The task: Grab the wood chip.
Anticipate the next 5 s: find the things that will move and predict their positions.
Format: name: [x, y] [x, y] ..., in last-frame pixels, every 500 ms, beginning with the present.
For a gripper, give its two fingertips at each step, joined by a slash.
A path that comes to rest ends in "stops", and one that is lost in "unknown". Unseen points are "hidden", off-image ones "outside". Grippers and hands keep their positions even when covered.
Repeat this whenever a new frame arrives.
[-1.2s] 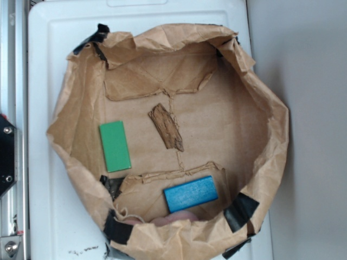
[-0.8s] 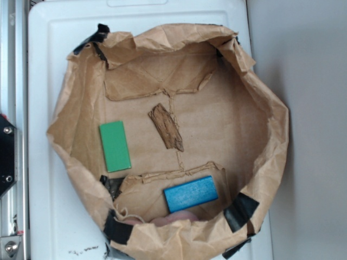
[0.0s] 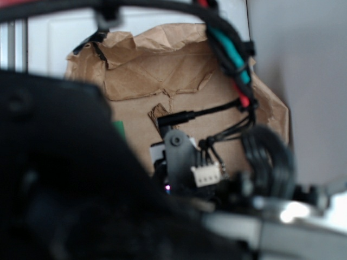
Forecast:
brown wood chip: [166, 127] hidden [166, 127] [166, 127] [166, 127] [166, 127] [166, 127] [166, 127] [166, 126] [164, 123] [162, 117]
black robot gripper: [152, 238]/[160, 154] [159, 235]/[184, 151] [155, 203]/[201, 129] [147, 166]/[195, 105] [147, 162]/[195, 103] [156, 156]/[199, 101] [164, 150]/[202, 98] [165, 146]/[198, 97] [162, 143]/[189, 97] [158, 142]/[182, 94] [153, 138]/[185, 87]

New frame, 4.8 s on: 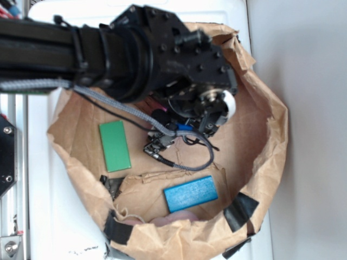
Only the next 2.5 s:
black robot gripper: [157, 142]/[184, 93] [146, 132]/[187, 79] [139, 131]/[180, 80] [133, 133]/[175, 83] [132, 137]/[180, 80] [130, 138]/[180, 80]

